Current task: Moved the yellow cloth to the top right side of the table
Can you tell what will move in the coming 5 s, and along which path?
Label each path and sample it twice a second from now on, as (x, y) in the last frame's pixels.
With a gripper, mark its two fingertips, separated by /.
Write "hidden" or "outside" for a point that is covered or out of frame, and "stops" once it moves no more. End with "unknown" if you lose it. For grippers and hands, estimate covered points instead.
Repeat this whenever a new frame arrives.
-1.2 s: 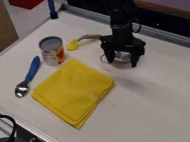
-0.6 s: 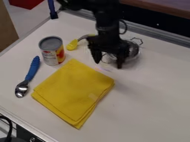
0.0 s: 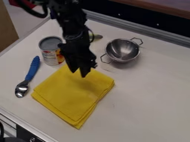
yellow cloth: (74, 92) (76, 93) (90, 101) (103, 108) (119, 110) (141, 105) (163, 100) (178, 94) (167, 85) (157, 85) (154, 84)
black robot gripper: (73, 73)/(83, 77) (74, 85)/(77, 87) (88, 95)/(91, 97) (103, 104)/(105, 106) (120, 109)/(123, 110) (142, 104)/(145, 106) (164, 100)/(167, 102) (179, 95)/(183, 96) (168, 84)/(172, 85) (158, 83)/(161, 84) (149, 72)/(163, 74)

